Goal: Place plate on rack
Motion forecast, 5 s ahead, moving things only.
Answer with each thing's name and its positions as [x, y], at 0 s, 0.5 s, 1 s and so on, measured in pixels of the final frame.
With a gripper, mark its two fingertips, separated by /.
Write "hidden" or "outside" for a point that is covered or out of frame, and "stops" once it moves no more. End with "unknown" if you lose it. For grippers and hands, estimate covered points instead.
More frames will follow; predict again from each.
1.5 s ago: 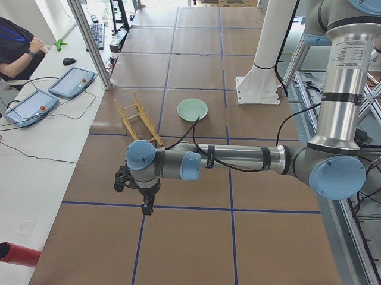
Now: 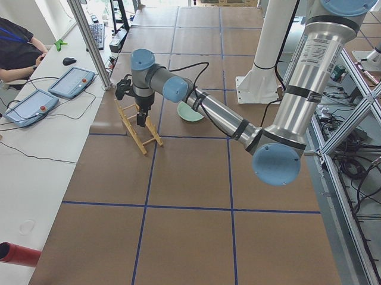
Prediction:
light green plate: [192, 110] [192, 110] [192, 110] [192, 110] [192, 110] [192, 110] [192, 110] [192, 110] [191, 107] [187, 100] [182, 94]
robot's left gripper: [146, 120]/[151, 105] [159, 103]/[163, 90] [170, 99]/[173, 88] [184, 99]/[184, 88] [189, 101]/[189, 91] [192, 104]/[192, 95] [193, 104]/[193, 96] [193, 104]/[193, 98] [193, 103]/[193, 100] [194, 99]/[194, 99] [187, 85]/[187, 85]

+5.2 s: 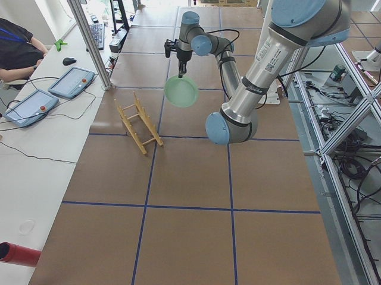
light green plate: [181, 91] [163, 77] [148, 69] [137, 73] [125, 78] [119, 82] [117, 85] [119, 87] [122, 90] [125, 92] [127, 95]
robot's left gripper: [181, 79]/[180, 78] [159, 57]/[159, 56] [148, 48]/[148, 47] [137, 55]/[137, 54] [126, 62]/[126, 61] [122, 67]/[122, 66] [119, 69]/[119, 69] [121, 71]/[120, 70] [123, 75]/[123, 75] [127, 78]/[127, 78] [128, 81]/[128, 81]

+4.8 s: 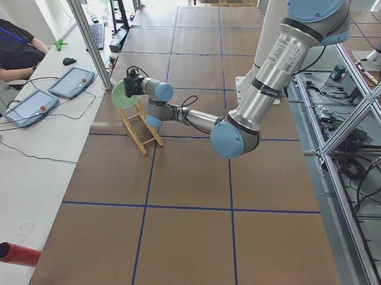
robot's left gripper: [128, 80]/[128, 80] [128, 82]/[128, 82] [128, 87]/[127, 78] [129, 91]/[127, 75] [126, 97]/[126, 80] [129, 110]/[133, 93] [134, 134]/[141, 119] [133, 156]/[144, 144] [139, 183]/[150, 167] [152, 199]/[157, 179] [161, 217]/[164, 195]

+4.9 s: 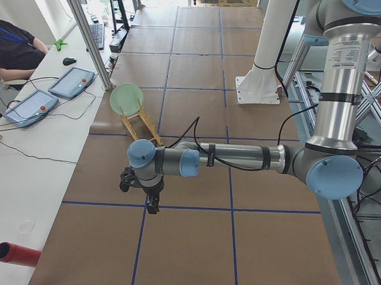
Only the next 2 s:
robot's left gripper: [159, 214]/[163, 193] [165, 220]/[167, 198] [164, 219]/[167, 196] [163, 212]/[166, 190] [163, 211]/[165, 189]

